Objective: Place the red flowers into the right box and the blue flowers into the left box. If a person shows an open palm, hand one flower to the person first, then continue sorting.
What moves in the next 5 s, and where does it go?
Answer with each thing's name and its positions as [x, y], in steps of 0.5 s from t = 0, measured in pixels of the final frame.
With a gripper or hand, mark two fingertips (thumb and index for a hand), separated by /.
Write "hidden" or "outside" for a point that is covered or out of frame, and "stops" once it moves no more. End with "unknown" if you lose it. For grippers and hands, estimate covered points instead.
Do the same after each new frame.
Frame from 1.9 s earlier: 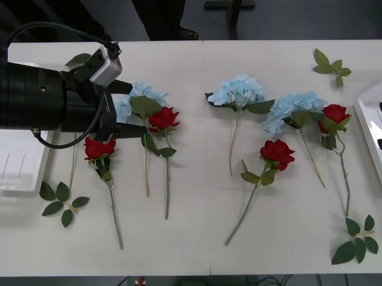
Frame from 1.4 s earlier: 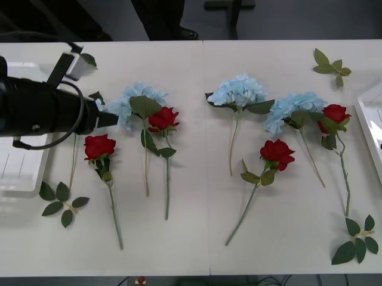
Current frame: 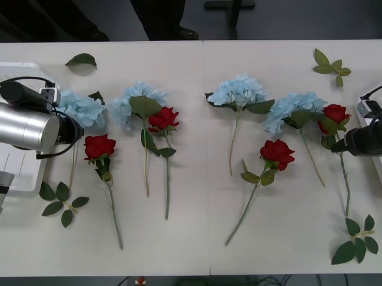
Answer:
blue hydrangea: [78, 120] [78, 120] [78, 120] [69, 122] [43, 123] [17, 124] [4, 121] [2, 118] stops
red rose: [337, 142] [337, 142] [332, 142] [358, 118] hidden hidden hidden hidden hidden hidden hidden
dark green leaf sprig: [63, 203] [63, 203] [63, 203] [63, 202] [70, 199] [77, 195] [80, 194] stops
robot's left gripper: [81, 132]/[46, 133] [87, 129]/[54, 130] [79, 133]/[57, 133] [71, 136]/[71, 136] [62, 120]/[61, 120] outside outside outside outside [54, 112]/[16, 120] [100, 137]/[63, 143]
robot's right gripper: [334, 149]/[364, 150] [325, 157]/[351, 157] [333, 156]/[334, 156] [356, 132]/[357, 132] outside outside outside outside [323, 135]/[354, 133] [302, 149]/[330, 146] [297, 148]/[326, 145]

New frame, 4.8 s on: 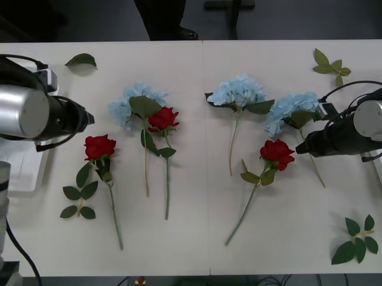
red rose: [104, 172] [104, 172] [104, 172] [106, 171] [108, 168] [121, 149] [161, 101] [221, 76] [244, 62] [249, 61] [250, 61]
blue hydrangea: [297, 122] [297, 122] [297, 122] [301, 119] [312, 112] [332, 99] [322, 116] stops
person's hand: outside outside outside outside outside outside outside outside [184, 10]/[186, 22] [212, 74]/[201, 105] [214, 81]/[204, 112]
robot's left gripper: [90, 120]/[52, 128] [111, 166]/[75, 170] [122, 173]/[88, 175] [118, 169]/[98, 170] [108, 170]/[108, 170] [122, 146]/[122, 146] [166, 102]/[165, 102] [226, 81]/[226, 81] [249, 64]/[249, 64] [255, 62]/[255, 62] [256, 62]/[256, 62]
robot's right gripper: [299, 150]/[327, 147] [297, 150]/[326, 146] [299, 150]/[322, 146] [309, 149]/[311, 148] [312, 145]/[313, 145] [341, 130]/[343, 130] [327, 129]/[352, 124] [318, 126]/[331, 116] [318, 131]/[316, 118] [303, 133]/[299, 122] [315, 127]/[335, 121]

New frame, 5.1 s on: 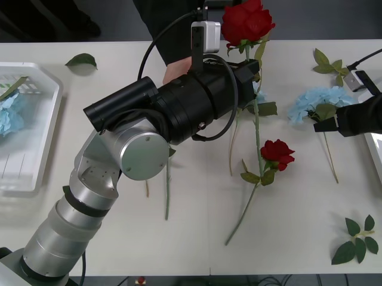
blue hydrangea: [322, 116] [322, 116] [322, 116] [322, 116] [324, 109] [327, 100] [325, 85] [302, 45] [279, 5] [281, 2] hidden
person's hand: [215, 82]/[205, 113] [215, 82]/[204, 113] [215, 82]/[204, 112] [215, 81]/[204, 112] [215, 80]/[203, 111] [214, 80]/[203, 111] [215, 78]/[204, 109] [219, 72]/[211, 103] [223, 66]/[218, 97] [258, 3]/[263, 21] [275, 7]/[278, 21]
robot's right gripper: [317, 127]/[341, 121] [326, 129]/[358, 128] [317, 136]/[346, 136] [317, 139]/[344, 139] [313, 142]/[333, 142] [320, 143]/[321, 143] [334, 112]/[334, 112] [324, 36]/[324, 36] outside outside outside

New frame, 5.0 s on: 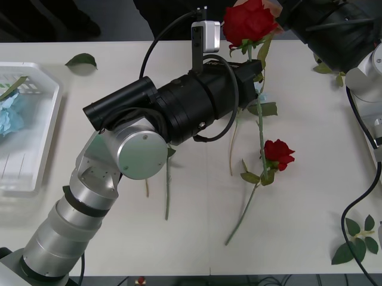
red rose: [252, 61] [253, 61] [253, 61] [253, 61] [253, 61] [253, 61] [253, 61] [254, 61] [254, 61] [266, 62] [281, 62]
robot's left gripper: [259, 62]/[259, 62] [259, 62]/[259, 62] [259, 62]/[259, 62] [260, 62]/[259, 62] [260, 62]/[259, 62] [260, 62]/[259, 62] [260, 62]/[259, 62] [261, 62]/[260, 62] [261, 62]/[260, 62] [261, 62]/[260, 62] [274, 64]/[247, 61]
robot's right gripper: outside outside [296, 36]/[323, 16] [307, 87]/[331, 82] [302, 117]/[334, 127] [307, 113]/[333, 118] [300, 121]/[307, 116] [279, 128]/[278, 123] [258, 124]/[257, 122] [255, 126]/[255, 126] [259, 123]/[259, 123]

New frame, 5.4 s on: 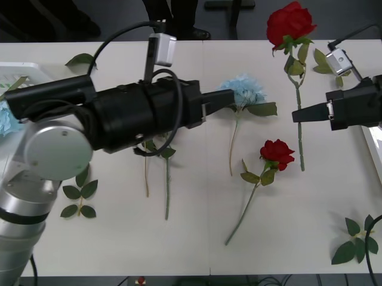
blue hydrangea: [140, 117] [140, 117] [140, 117] [140, 117] [140, 117] [152, 116] [112, 89] [68, 70] [78, 82] [106, 96] [117, 106]
red rose: [162, 146] [162, 146] [162, 146] [162, 146] [162, 146] [158, 152] [118, 138] [69, 125] [86, 134] [99, 141] [102, 139]
robot's left gripper: [234, 92]/[204, 83] [149, 136]/[122, 121] [126, 137]/[96, 133] [151, 135]/[122, 128] [163, 138]/[144, 133] [154, 132]/[154, 132] [115, 111]/[115, 111] [71, 95]/[71, 95] [74, 103]/[73, 103] [114, 118]/[114, 118] [130, 120]/[112, 119]
robot's right gripper: [290, 116]/[290, 116] [374, 109]/[374, 109] outside outside outside outside [312, 139]/[341, 144] [271, 170]/[299, 174] [247, 184]/[276, 187] [244, 186]/[272, 190] [253, 187]/[269, 189]

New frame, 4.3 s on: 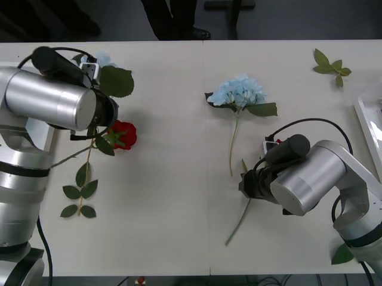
blue hydrangea: [99, 90] [117, 105] [116, 107] [116, 108] [115, 108] [112, 107] [109, 105] [101, 76] [102, 75] [109, 77] [125, 94]
red rose: [97, 142] [102, 138] [101, 140] [100, 141] [100, 141] [101, 141] [101, 141] [98, 121] [101, 122] [106, 123] [109, 125]
red rose: [265, 176] [265, 176] [273, 171] [295, 157] [356, 116] hidden hidden hidden hidden hidden hidden
robot's left gripper: [102, 114]/[101, 114] [125, 118]/[118, 117] [129, 127]/[97, 125] [97, 109]/[61, 104] [116, 108]/[84, 102] [117, 124]/[96, 117] [109, 123]/[109, 123] [102, 99]/[101, 99] [96, 96]/[95, 96] [112, 103]/[112, 103] [130, 104]/[118, 102]
robot's right gripper: [242, 187]/[270, 190] [247, 186]/[274, 189] [261, 188]/[261, 188] [289, 167]/[289, 167] [373, 127]/[373, 127] outside outside outside [344, 118]/[381, 117] [265, 127]/[297, 131] [233, 132]/[264, 136]

